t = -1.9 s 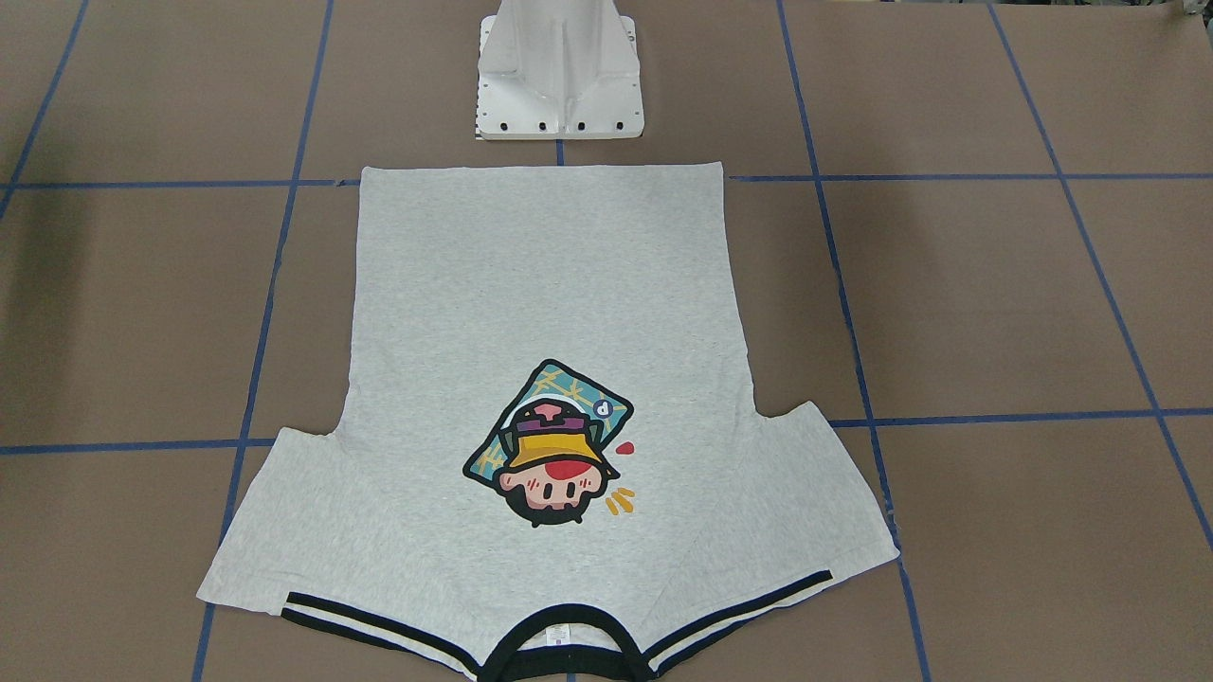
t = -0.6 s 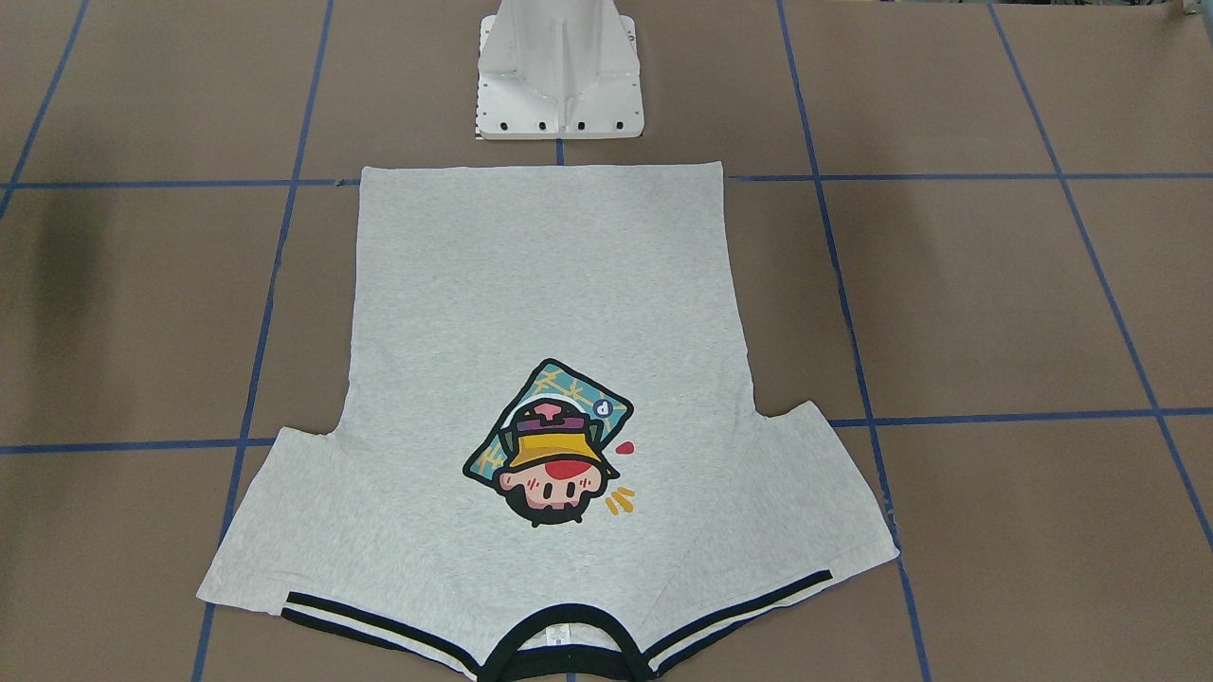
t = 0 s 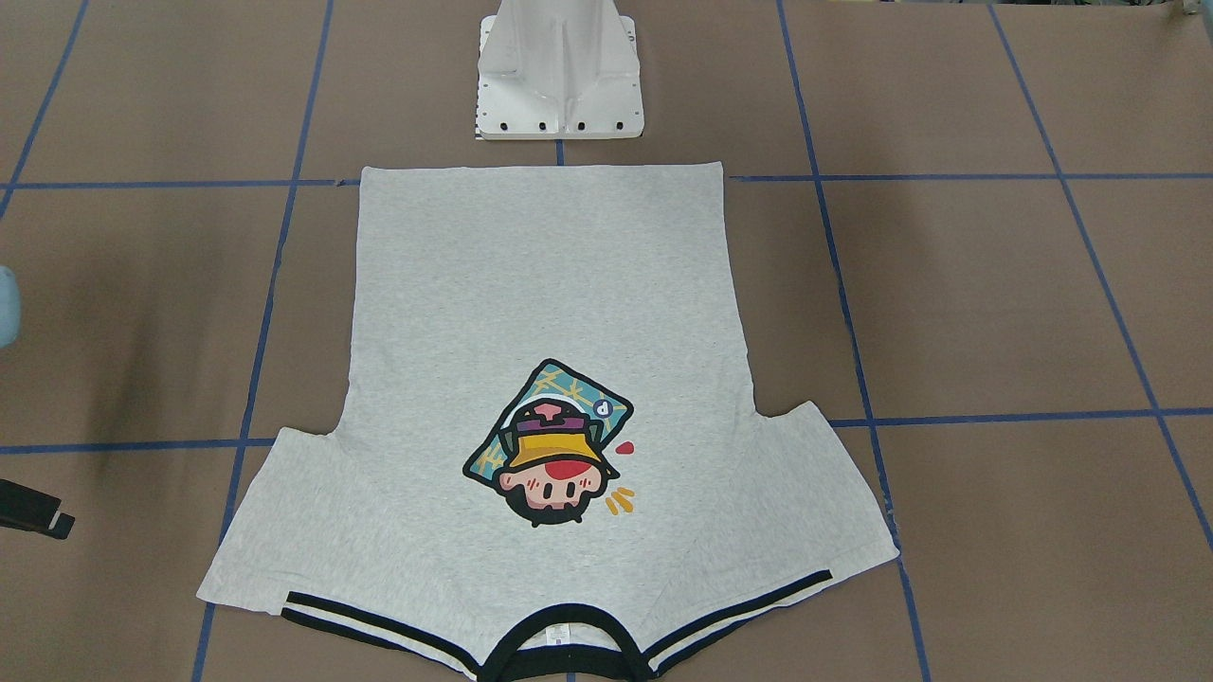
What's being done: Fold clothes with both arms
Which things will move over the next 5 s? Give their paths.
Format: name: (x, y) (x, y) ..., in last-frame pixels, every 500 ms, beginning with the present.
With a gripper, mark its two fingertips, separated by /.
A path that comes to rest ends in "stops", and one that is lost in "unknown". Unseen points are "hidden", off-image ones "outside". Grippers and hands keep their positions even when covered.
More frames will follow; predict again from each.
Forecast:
grey printed T-shirt: (550, 436) (550, 436) (550, 436) (550, 436) (550, 436) (560, 434) (571, 432) stops
robot's left gripper: outside outside outside/(1211, 221) outside/(1211, 220) outside/(1211, 221) outside/(1211, 222) outside/(1211, 221) outside/(1211, 219) outside/(1211, 228) (1179, 341)/(1101, 329) (1048, 428)/(975, 418)
robot's right gripper: (67, 528)/outside (151, 583)/(76, 577) (192, 604)/(126, 594) (226, 602)/(164, 594) (226, 603)/(195, 600) (232, 602)/(231, 602) (374, 573)/(374, 573) (426, 602)/(425, 602) (444, 604)/(421, 601) (451, 524)/(379, 524) (354, 376)/(282, 382)

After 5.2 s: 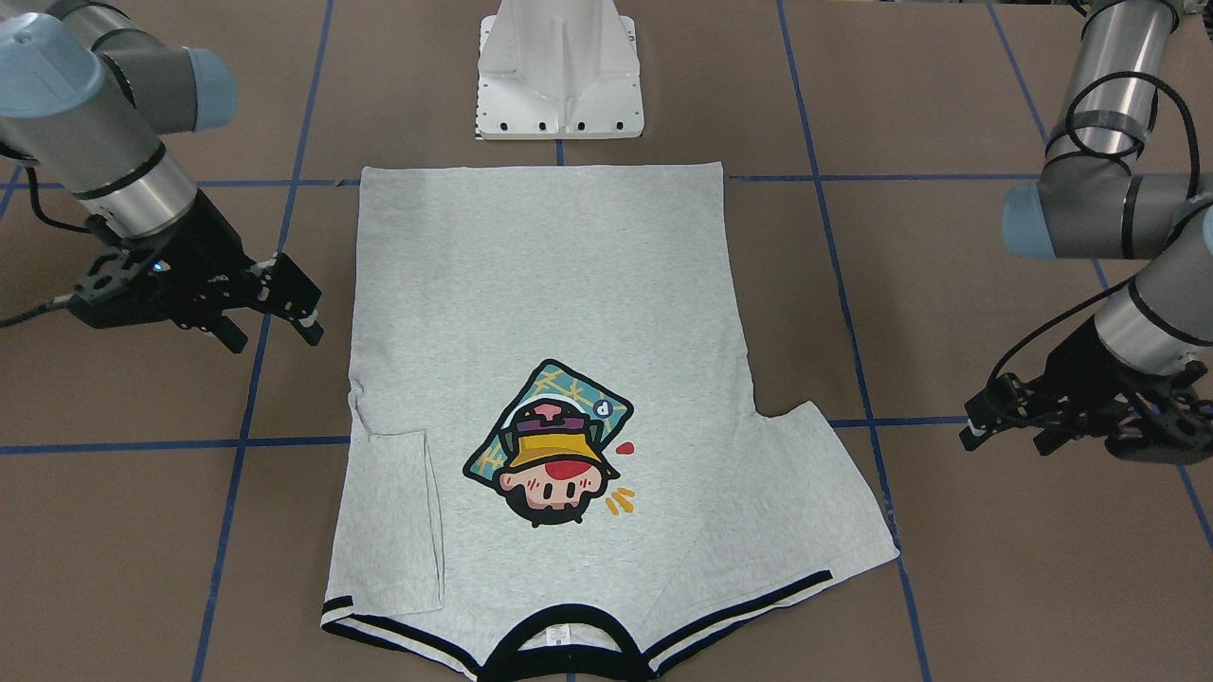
robot's left gripper: (1038, 450)/(968, 443) (999, 524)/(935, 526) (937, 543)/(880, 547) (906, 539)/(862, 542) (892, 537)/(863, 538) (871, 540)/(870, 540) (793, 539)/(792, 539) (705, 537)/(703, 537) (702, 562)/(699, 563) (703, 489)/(648, 487) (717, 351)/(662, 341)
robot's right gripper: (318, 341)/(247, 349) (265, 282)/(197, 291) (253, 282)/(185, 289) (251, 282)/(183, 289) (251, 281)/(184, 288) (252, 281)/(185, 288) (252, 283)/(185, 289) (248, 284)/(181, 289) (248, 284)/(182, 289) (264, 283)/(201, 282) (346, 252)/(296, 236)

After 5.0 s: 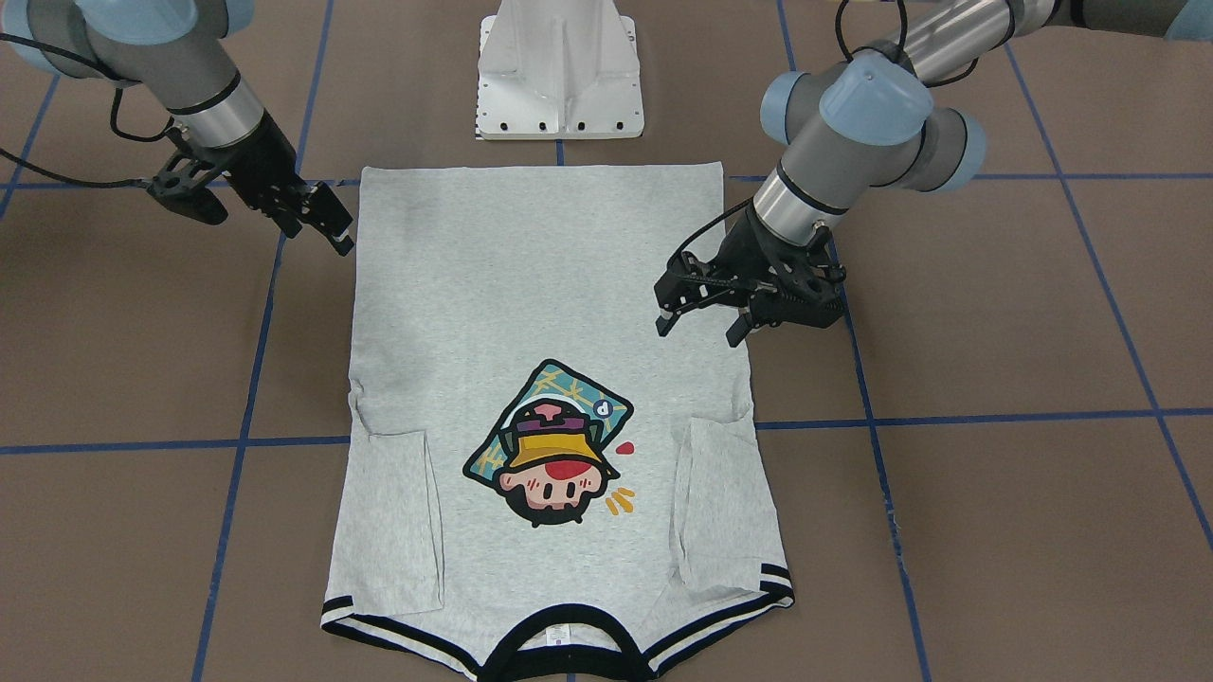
robot's left gripper: (718, 349)/(662, 339) (723, 275)/(659, 266) (722, 256)/(658, 244) (735, 239)/(672, 225) (749, 233)/(687, 221) (750, 233)/(688, 220) (756, 238)/(695, 227) (735, 218)/(678, 214) (726, 182)/(676, 188) (731, 163)/(691, 175) (727, 161)/(695, 173)
robot's right gripper: (347, 251)/(297, 235) (379, 216)/(340, 194) (380, 187)/(346, 162) (383, 179)/(351, 155) (380, 182)/(350, 160) (380, 179)/(362, 166) (375, 173)/(373, 172) (377, 164)/(377, 164) stops

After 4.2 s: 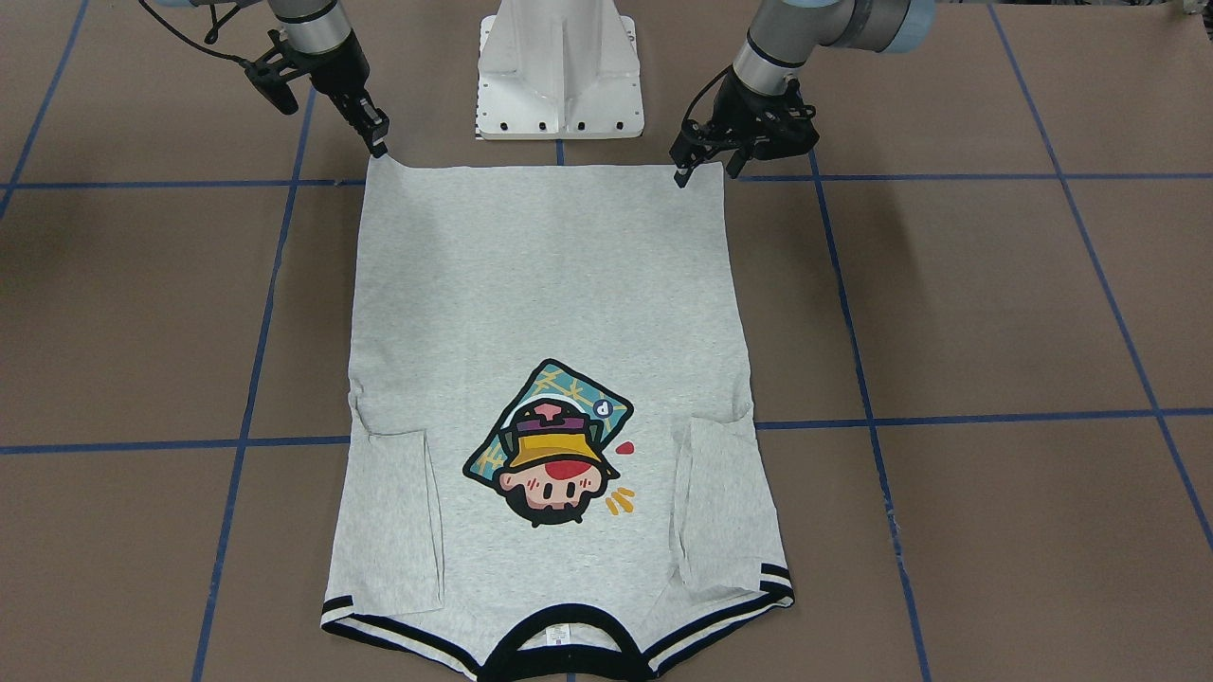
grey printed T-shirt: (553, 421) (553, 421) (553, 421) (553, 421) (556, 401) (559, 379) (560, 367) (563, 388) (565, 425) (565, 440) (565, 454)
robot's left gripper: (730, 174)/(684, 184) (729, 159)/(691, 172) (727, 163)/(697, 174) (717, 170)/(708, 173) (705, 147)/(704, 148) (704, 102)/(703, 102) (711, 75)/(711, 75) (698, 167)/(698, 167) (748, 312)/(747, 312) (776, 418)/(775, 418) (795, 477)/(794, 477)
robot's right gripper: (380, 155)/(380, 155) (379, 156)/(379, 156) (377, 157)/(377, 156) (377, 157)/(376, 157) (381, 149)/(381, 149) (399, 115)/(399, 115) (386, 89)/(386, 89) (372, 160)/(372, 159) (370, 278)/(369, 277) (345, 407)/(345, 406) (330, 509)/(330, 508)

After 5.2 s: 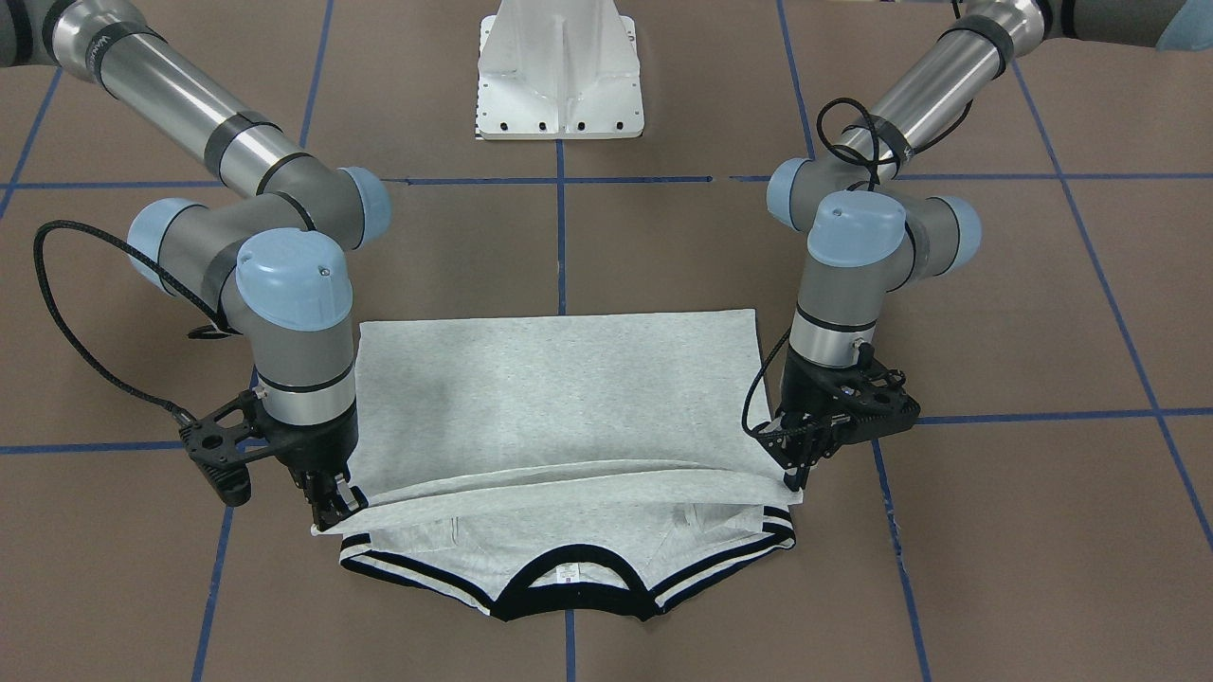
grey printed T-shirt: (565, 458) (565, 458) (565, 458) (565, 458) (565, 458) (565, 458) (565, 458) (565, 458) (565, 458) (534, 405) (508, 351)
robot's left gripper: (794, 488)/(793, 489) (797, 502)/(796, 502) (823, 513)/(799, 518) (847, 518)/(810, 524) (841, 506)/(802, 510) (841, 505)/(802, 509) (842, 505)/(803, 509) (847, 498)/(808, 502) (850, 495)/(811, 500) (846, 491)/(807, 495) (829, 438)/(789, 437)
robot's right gripper: (327, 523)/(327, 522) (331, 542)/(330, 541) (327, 554)/(314, 538) (334, 493)/(311, 471) (372, 371)/(347, 346) (375, 340)/(350, 314) (380, 342)/(355, 316) (378, 343)/(356, 320) (375, 336)/(374, 335) (375, 289)/(374, 288) (384, 114)/(383, 113)

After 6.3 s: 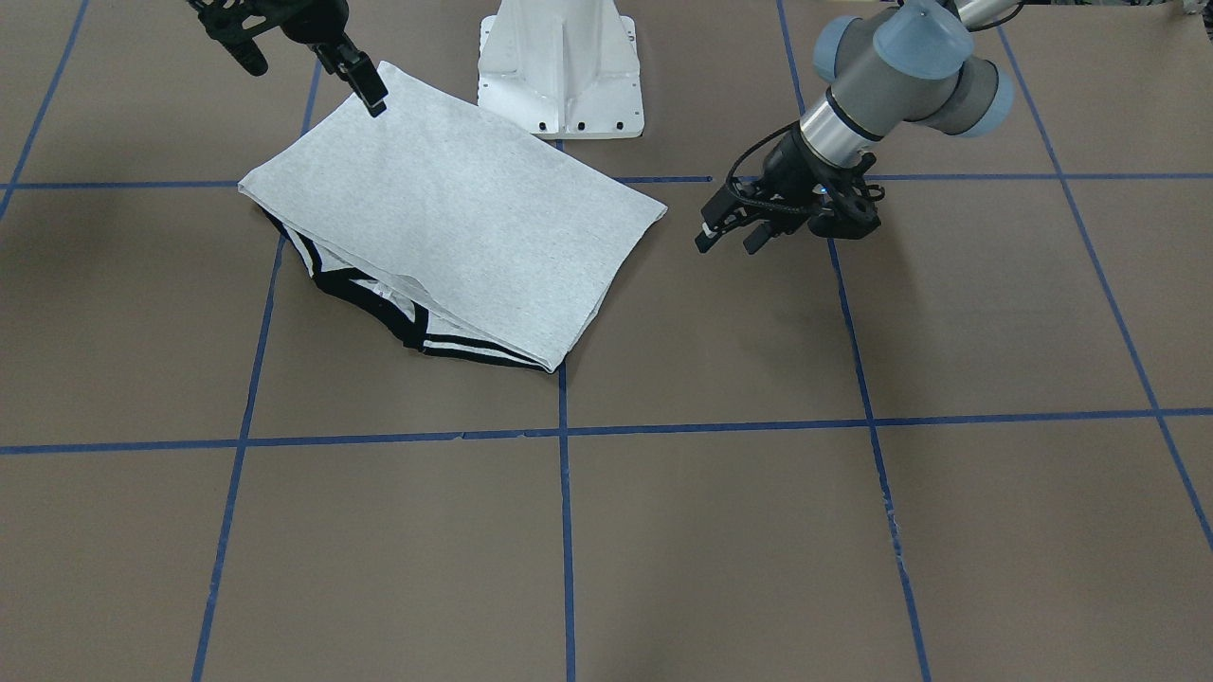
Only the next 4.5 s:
grey printed T-shirt: (453, 222) (453, 222) (453, 222) (453, 222) (454, 222) (466, 227) (478, 231) (520, 295) (558, 358) (570, 379)
robot's left gripper: (722, 226)/(675, 228) (672, 195)/(629, 206) (666, 211)/(630, 222) (666, 214)/(635, 224) (666, 208)/(636, 219) (659, 212)/(646, 216) (670, 228)/(669, 228) (715, 360)/(714, 360) (721, 527)/(719, 528) (735, 517)/(695, 526)
robot's right gripper: (384, 153)/(347, 113) (370, 249)/(333, 208) (349, 278)/(310, 235) (347, 286)/(309, 241) (350, 285)/(312, 241) (349, 286)/(311, 242) (344, 288)/(307, 244) (358, 287)/(320, 248) (385, 276)/(344, 242) (441, 248)/(394, 217)

